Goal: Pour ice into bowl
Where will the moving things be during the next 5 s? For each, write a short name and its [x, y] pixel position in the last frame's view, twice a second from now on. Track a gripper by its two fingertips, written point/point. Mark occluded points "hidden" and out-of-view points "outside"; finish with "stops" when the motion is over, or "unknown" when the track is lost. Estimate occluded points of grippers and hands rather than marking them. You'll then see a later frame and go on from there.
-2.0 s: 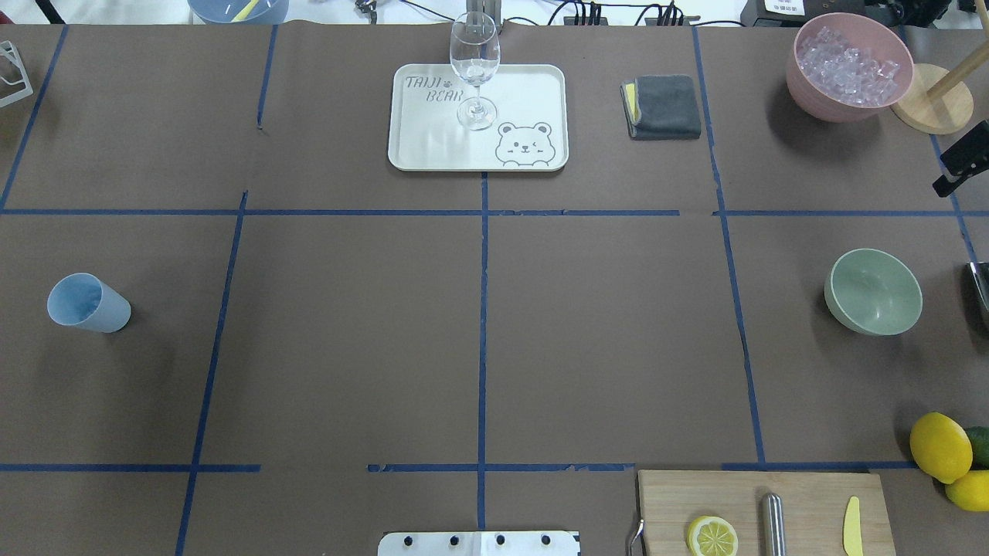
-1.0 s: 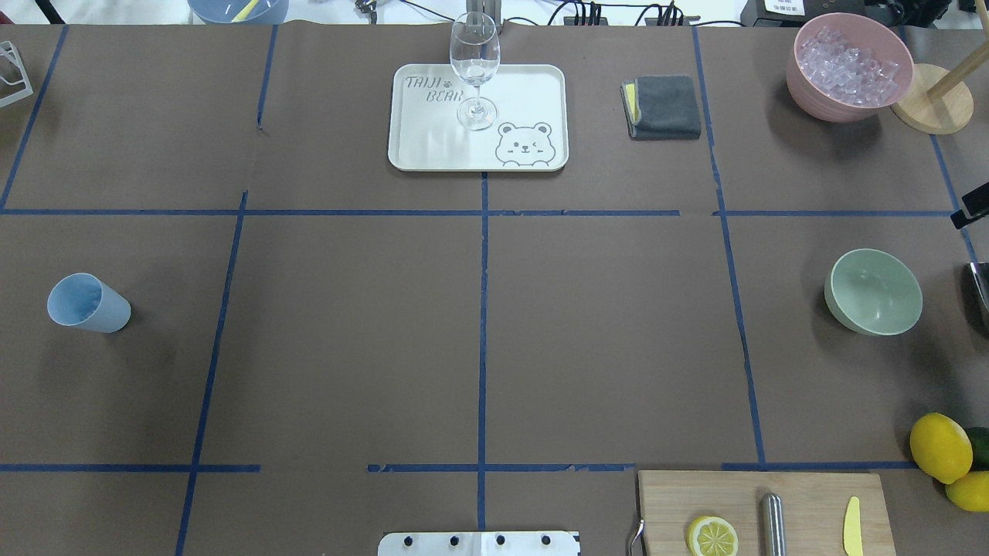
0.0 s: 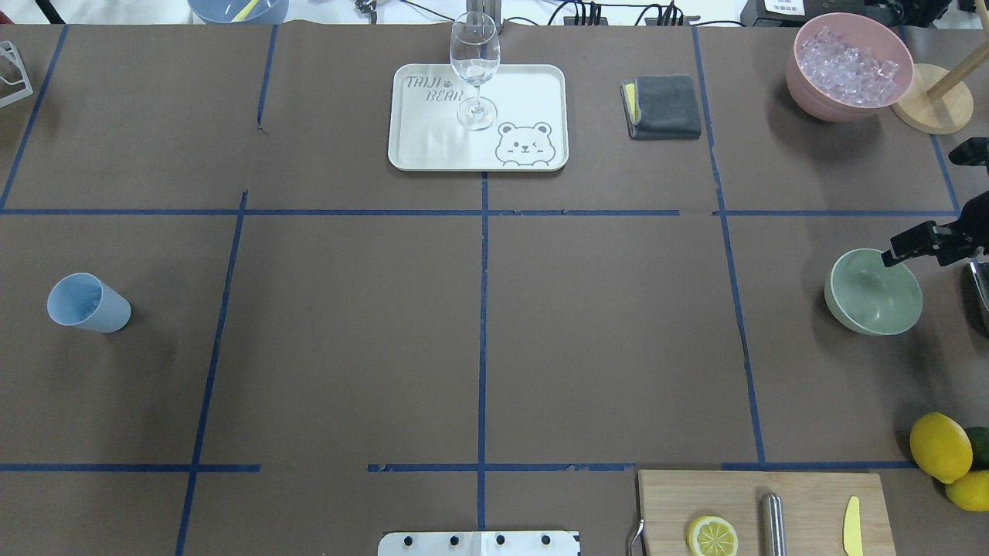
green bowl: [873, 292] [873, 292] [830, 253] [660, 226] [541, 240] [474, 274] [414, 304] stops
robot's left gripper: outside outside outside outside outside outside outside/[23, 208] [4, 232]/[61, 242] outside/[58, 279] [15, 297]/[78, 304] [25, 324]/[87, 329]
robot's right gripper: [883, 272]/[932, 271] [876, 286]/[911, 285] [859, 261]/[861, 262] [701, 234]/[703, 235] [521, 269]/[524, 271] [460, 303]/[463, 304] [446, 315]/[465, 324] [465, 230]/[518, 261] [538, 163]/[591, 193] [561, 159]/[615, 186] [573, 159]/[627, 184]

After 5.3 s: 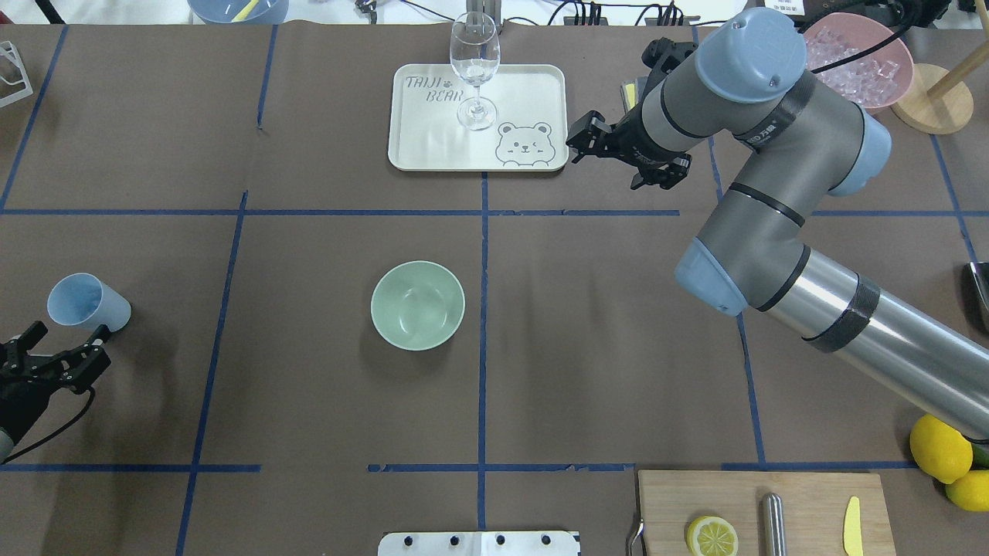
light blue cup: [88, 303] [91, 301] [97, 297] [94, 297] [93, 297] [93, 297] [106, 287] [141, 272] [207, 262] [299, 287] [364, 305]
small pile of ice cubes: hidden hidden hidden hidden hidden hidden hidden hidden [209, 268] [295, 291] hidden
robot's left gripper: [41, 325]/[101, 328] [76, 317]/[134, 320] [66, 300]/[127, 302] [67, 295]/[127, 297] [67, 294]/[127, 295] [75, 295]/[131, 296] [94, 287]/[135, 291] [133, 264]/[175, 278] [197, 242]/[238, 266] [285, 258]/[320, 285] [351, 280]/[367, 308]
robot's right gripper: [577, 159]/[631, 183] [588, 159]/[642, 183] [588, 159]/[642, 183] [587, 159]/[641, 183] [587, 159]/[641, 183] [586, 159]/[640, 183] [585, 156]/[639, 180] [592, 139]/[647, 165] [626, 121]/[681, 150] [656, 124]/[711, 154] [674, 129]/[729, 160]

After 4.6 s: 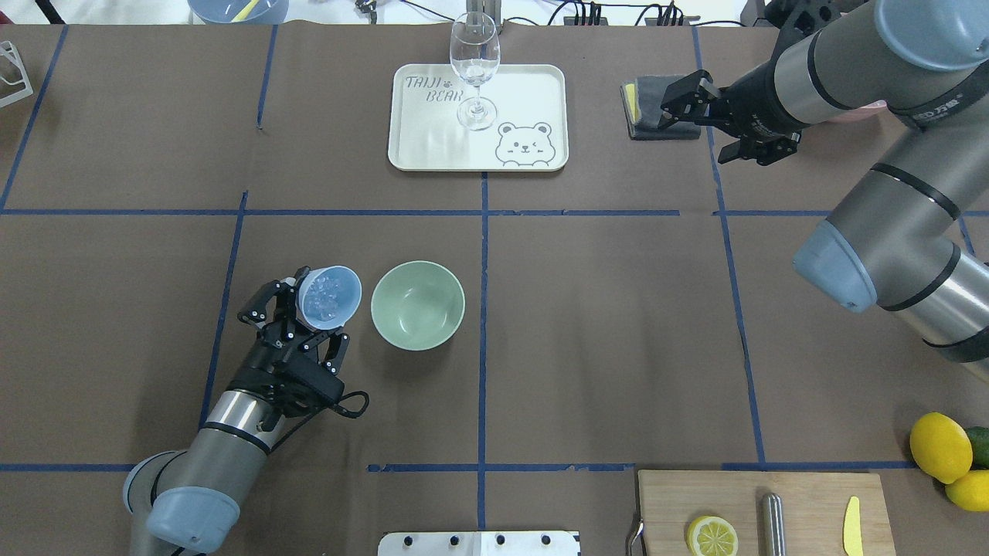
light blue cup: [328, 298] [376, 308] [378, 299] [373, 288] [355, 289] [335, 290] [314, 289] [186, 275] [107, 270] [99, 271] [89, 265]
small pile of ice cubes: [321, 301] hidden hidden [420, 324] [419, 319] stops
robot's left gripper: [303, 269]/[336, 296] [361, 277]/[371, 305] [366, 262]/[358, 286] [370, 259]/[352, 279] [369, 258]/[348, 277] [345, 257]/[334, 279] [212, 250]/[238, 278] [107, 246]/[148, 274] [101, 263]/[143, 282] [95, 271]/[134, 280] [82, 263]/[123, 268]
robot's right gripper: [662, 125]/[717, 156] [676, 130]/[731, 161] [678, 133]/[734, 164] [679, 134]/[734, 165] [677, 138]/[732, 170] [677, 135]/[732, 167] stops

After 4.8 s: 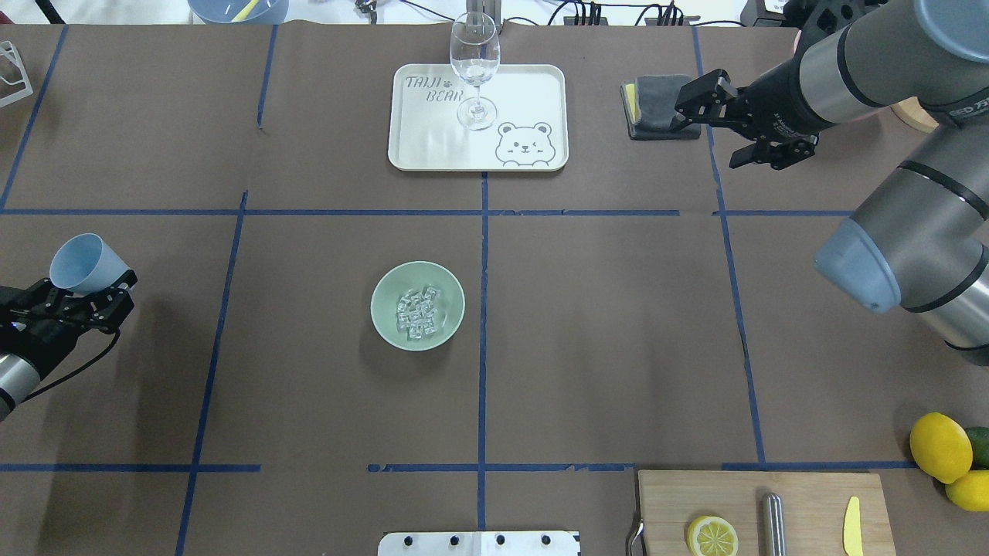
robot's left gripper: [88, 267]/[128, 273] [83, 262]/[123, 266] [79, 266]/[120, 270] [78, 268]/[118, 272] [76, 268]/[117, 273] [76, 270]/[117, 275] [68, 278]/[118, 285] [46, 305]/[102, 320] [27, 344]/[77, 371] outside/[12, 356] outside
robot's right gripper: [673, 128]/[728, 160] [673, 129]/[728, 161] [674, 129]/[729, 161] [674, 130]/[730, 162] [675, 130]/[730, 162] [673, 131]/[729, 163] [673, 131]/[728, 163] [671, 132]/[726, 164] [672, 132]/[727, 164] [672, 137]/[727, 168] [582, 194]/[638, 221]

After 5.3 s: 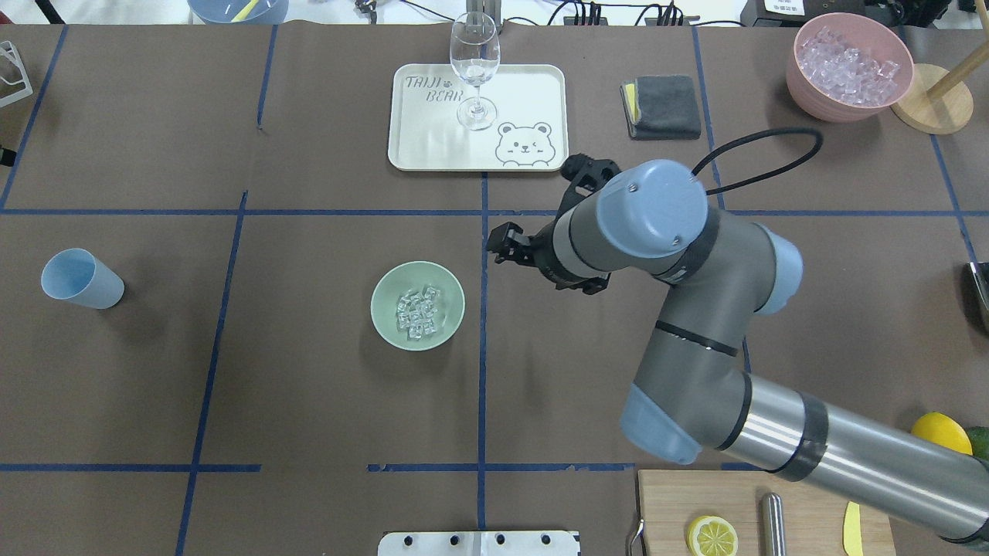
green bowl: [417, 306] [417, 306] [418, 305] [444, 296] [569, 285] [702, 274] [780, 276] [816, 280] stops
small pile of ice cubes: [419, 312] [419, 312] [420, 313] [443, 306] [561, 296] [688, 286] [765, 287] [799, 292] stops
robot's left gripper: outside/[3, 163] outside outside outside outside outside outside outside outside outside outside
robot's right gripper: [502, 257]/[557, 280] [446, 307]/[501, 326] [446, 312]/[473, 321] [480, 313]/[483, 314] [614, 287]/[617, 288] [739, 278]/[741, 278] [815, 280]/[818, 281] [845, 283]/[848, 283] [845, 283]/[860, 285] [871, 242]/[918, 252] [962, 200]/outside

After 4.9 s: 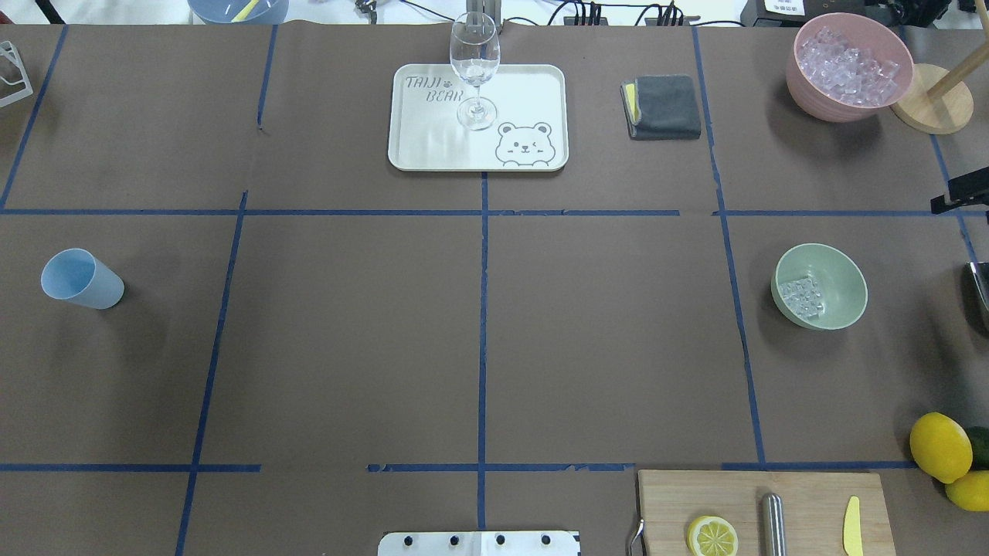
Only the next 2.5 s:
robot's right gripper: [940, 207]/outside outside outside outside outside outside

